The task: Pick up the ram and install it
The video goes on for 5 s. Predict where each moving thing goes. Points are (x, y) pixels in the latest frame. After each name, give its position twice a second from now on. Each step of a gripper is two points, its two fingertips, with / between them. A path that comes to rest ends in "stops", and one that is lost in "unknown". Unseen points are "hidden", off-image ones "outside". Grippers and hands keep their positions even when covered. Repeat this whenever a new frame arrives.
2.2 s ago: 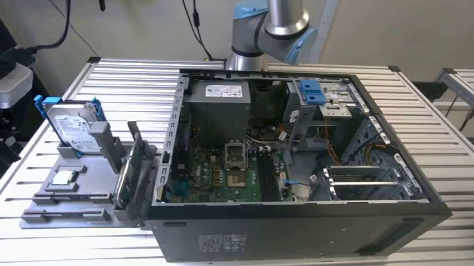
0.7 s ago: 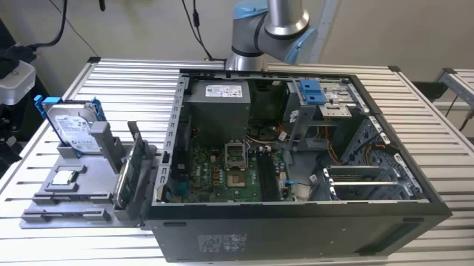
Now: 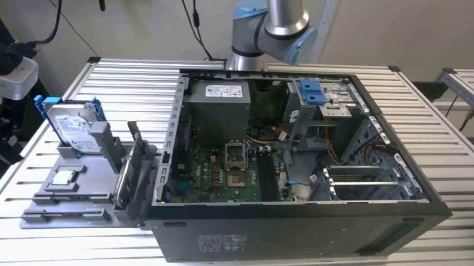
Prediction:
gripper: (15, 164)/(14, 164) (15, 164)/(15, 164) (16, 164)/(16, 164) (17, 164)/(17, 164) (17, 164)/(17, 164) (16, 165)/(16, 165) (17, 165)/(16, 165) (17, 165)/(16, 165) (17, 165)/(16, 166) (21, 159)/(11, 171) (25, 154)/(6, 176)

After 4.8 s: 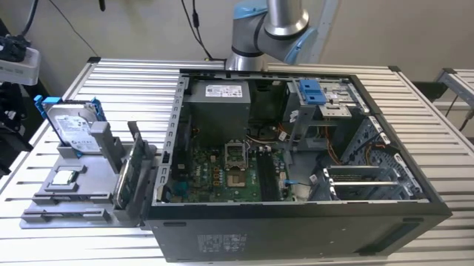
gripper: (23, 157)/(9, 174) (26, 152)/(4, 178) (27, 153)/(5, 179) (27, 154)/(6, 180) (28, 155)/(7, 181) (31, 157)/(10, 183) (33, 160)/(13, 186) (35, 163)/(15, 188) (36, 166)/(17, 191) (36, 168)/(19, 194) (39, 171)/(21, 196)

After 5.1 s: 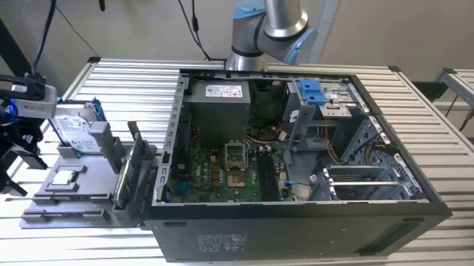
gripper: (39, 172)/(22, 197) (42, 175)/(25, 200) (45, 177)/(29, 202) (48, 180)/(32, 205) (49, 183)/(35, 207) (52, 185)/(38, 210) (53, 187)/(39, 211) (53, 188)/(40, 212) (54, 191)/(42, 215) (56, 193)/(45, 217) (57, 196)/(47, 220)

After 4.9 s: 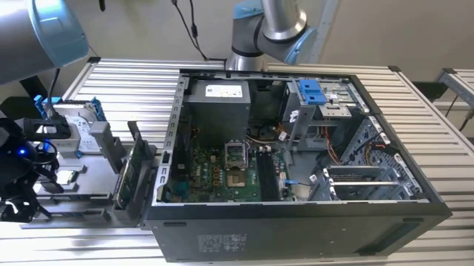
gripper: (57, 195)/(47, 219) (59, 198)/(49, 221) (60, 200)/(51, 223) (61, 202)/(53, 225) (62, 204)/(54, 227) (63, 205)/(55, 228) (64, 206)/(56, 229) (64, 206)/(56, 229) (64, 207)/(56, 227) (63, 210)/(58, 224) (62, 212)/(59, 223)

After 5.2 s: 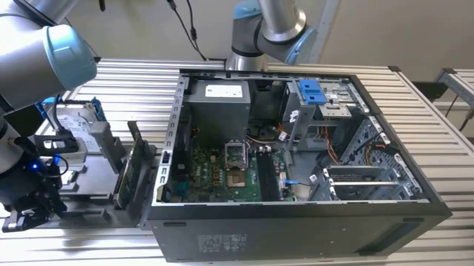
RAM stick: (64, 215) (64, 215) (64, 214) (64, 214) (64, 214) (64, 213) (63, 212) (59, 207) (55, 201) stops
gripper: (62, 213)/(59, 222) (62, 214)/(59, 221) (61, 215)/(60, 219) (61, 216)/(60, 218) (61, 216)/(60, 218) (61, 216)/(60, 218) (60, 215)/(59, 218) (56, 212)/(55, 214) (50, 206)/(49, 208) stops

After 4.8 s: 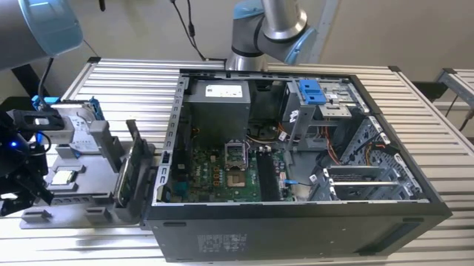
RAM stick: (54, 200) (54, 200) (54, 200) (53, 198) (52, 196) (51, 195) (49, 192) (48, 189) (46, 187) (44, 184) (42, 182)
gripper: (48, 204)/(47, 206) (48, 204)/(47, 206) (47, 203)/(46, 206) (46, 202)/(45, 204) (44, 200)/(42, 202) (41, 198)/(40, 200) (38, 195)/(37, 197) (36, 192)/(35, 195) (33, 190)/(32, 192) (30, 187)/(29, 190) (27, 184)/(26, 187)

